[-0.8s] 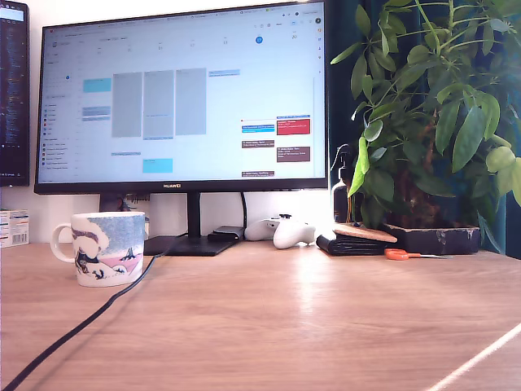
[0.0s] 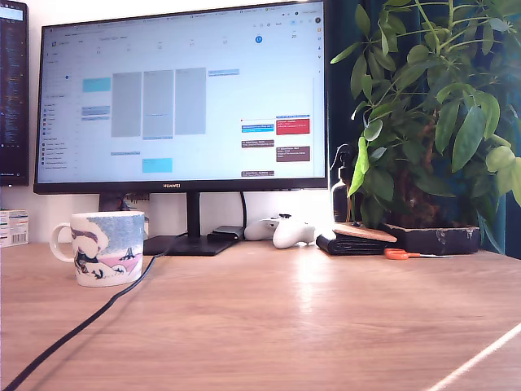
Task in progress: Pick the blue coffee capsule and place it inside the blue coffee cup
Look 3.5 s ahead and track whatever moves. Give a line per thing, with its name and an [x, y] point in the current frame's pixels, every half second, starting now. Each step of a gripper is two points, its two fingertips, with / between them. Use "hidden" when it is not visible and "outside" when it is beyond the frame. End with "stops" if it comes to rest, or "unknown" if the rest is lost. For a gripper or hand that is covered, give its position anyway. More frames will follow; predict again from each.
gripper: outside outside outside outside outside outside [52, 169]/[69, 161] [101, 175]/[117, 166]

